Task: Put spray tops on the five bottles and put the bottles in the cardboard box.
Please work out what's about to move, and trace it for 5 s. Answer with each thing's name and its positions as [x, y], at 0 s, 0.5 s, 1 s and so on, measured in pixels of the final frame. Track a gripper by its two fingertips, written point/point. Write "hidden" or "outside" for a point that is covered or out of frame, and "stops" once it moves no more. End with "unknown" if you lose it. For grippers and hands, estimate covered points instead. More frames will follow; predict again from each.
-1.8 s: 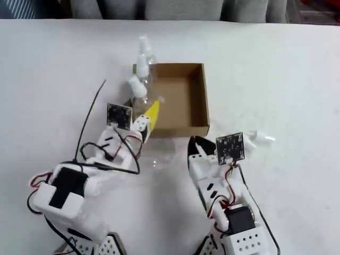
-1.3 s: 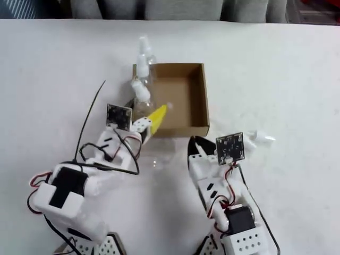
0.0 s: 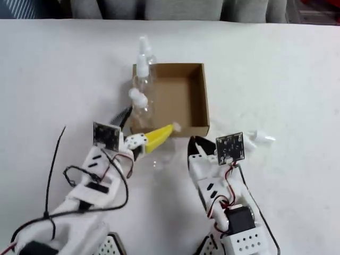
left gripper: [132, 106]/[174, 126] [122, 105]/[133, 111] [112, 119]/[117, 121] [104, 136]/[107, 138] [109, 144]/[112, 148] [117, 151]/[119, 163] [128, 158]/[129, 183] [137, 158]/[137, 191] [139, 151]/[140, 183] stops
right gripper: [192, 136]/[196, 135] [192, 136]/[196, 135] [192, 138]/[196, 137] [192, 140]/[197, 140] [229, 153]/[234, 153] [252, 161]/[257, 161] stops

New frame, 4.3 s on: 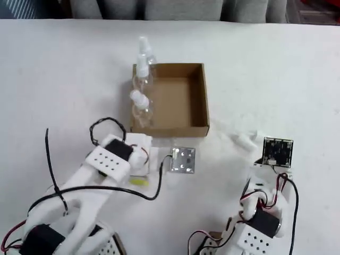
left gripper: [139, 149]/[140, 183] [140, 148]/[141, 183] [141, 151]/[143, 187] [140, 153]/[147, 187] [139, 154]/[152, 186] [137, 156]/[156, 185] [136, 155]/[155, 185] [137, 155]/[156, 184] [138, 155]/[156, 181] [133, 155]/[154, 192] [132, 155]/[152, 194]

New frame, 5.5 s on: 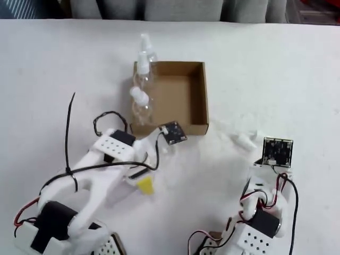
clear plastic bottle: [140, 164] [139, 164] [139, 163] [120, 157] [95, 150] [84, 146] stops
white spray top: [243, 140] [243, 140] [243, 140] [243, 140] [243, 140] [243, 140] [243, 140] [241, 143] [239, 145] [236, 148] [236, 148]
left gripper: [132, 156]/[151, 193] [133, 157]/[146, 187] [133, 157]/[146, 185] [112, 151]/[130, 168] [85, 144]/[110, 148] [72, 141]/[97, 140] stops
right gripper: [254, 162]/[259, 161] [254, 162]/[259, 161] [254, 162]/[259, 161] [256, 162]/[260, 161] [258, 162]/[262, 161] [265, 156]/[270, 156] [267, 139]/[274, 145] [265, 132]/[273, 143] [262, 129]/[269, 144] [271, 126]/[278, 141] [297, 127]/[305, 138]

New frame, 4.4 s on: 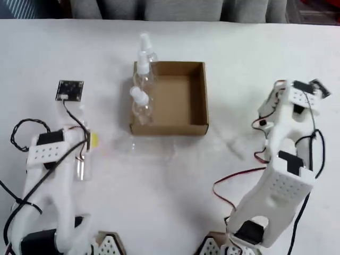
clear plastic bottle: [83, 146] [83, 146] [83, 146] [83, 146] [83, 146] [83, 146] [83, 146] [86, 138] [123, 131] [153, 135] [153, 144]
white spray top: hidden hidden hidden hidden hidden hidden hidden hidden hidden [271, 57] [211, 49]
left gripper: [72, 138]/[96, 139] [72, 138]/[96, 139] [72, 138]/[96, 139] [72, 138]/[96, 139] [72, 138]/[96, 139] [72, 138]/[96, 139] [72, 138]/[96, 139] [76, 122]/[104, 123] [115, 114]/[146, 123] [146, 120]/[177, 134] [147, 129]/[176, 144]
right gripper: [265, 125]/[271, 142] [298, 126]/[305, 137] [294, 131]/[301, 141] [294, 134]/[301, 144] [290, 138]/[297, 148] [301, 134]/[308, 144] [298, 141]/[306, 150] [303, 124]/[312, 133] [290, 88]/[307, 92] [258, 57]/[282, 56] [197, 48]/[222, 43]

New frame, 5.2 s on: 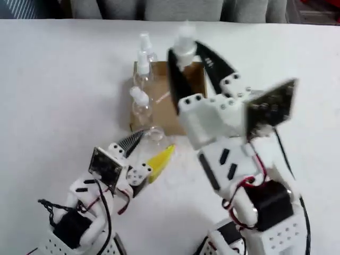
white spray top: [184, 49] [172, 56] [170, 67] [163, 78] [157, 89] [153, 101] [150, 113] [153, 118] [155, 119] stops
left gripper: [146, 130]/[174, 145] [140, 125]/[168, 138] [141, 125]/[168, 138] [141, 125]/[168, 138] [141, 125]/[168, 139] [140, 125]/[167, 139] [139, 126]/[166, 140] [141, 125]/[167, 139] stops
right gripper: [171, 48]/[195, 41] [159, 55]/[182, 47] [156, 62]/[178, 54] [151, 76]/[172, 67] [147, 91]/[165, 81] [143, 104]/[161, 95] [140, 116]/[157, 108] [143, 121]/[171, 106] [147, 118]/[171, 105] [161, 110]/[173, 103] [180, 99]/[186, 98]

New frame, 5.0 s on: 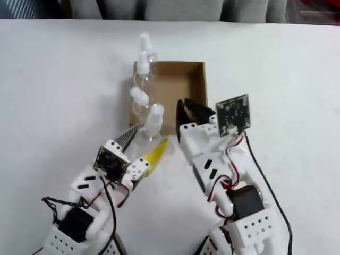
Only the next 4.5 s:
clear plastic bottle: [146, 141] [144, 141] [146, 142] [147, 140] [148, 138] [162, 143] [194, 156] [217, 162] [225, 163] [224, 164]
white spray top: [155, 120] [149, 120] [158, 123] [153, 116] [148, 110] [162, 113] [200, 128] [227, 138] [239, 138] [242, 136]
left gripper: [142, 125]/[168, 139] [140, 125]/[166, 140] [141, 125]/[167, 139] [140, 124]/[170, 134] [138, 122]/[172, 129] [152, 127]/[186, 135] [188, 142]/[214, 155] [213, 149]/[235, 163] [222, 153]/[243, 167] [220, 156]/[240, 171]
right gripper: [180, 99]/[186, 98] [159, 109]/[165, 107] [191, 120]/[195, 118] [206, 132]/[211, 130] [222, 144]/[226, 143] [247, 159]/[251, 158] [272, 172]/[277, 173] [276, 177]/[280, 178] [274, 178]/[278, 179] [273, 178]/[277, 180]

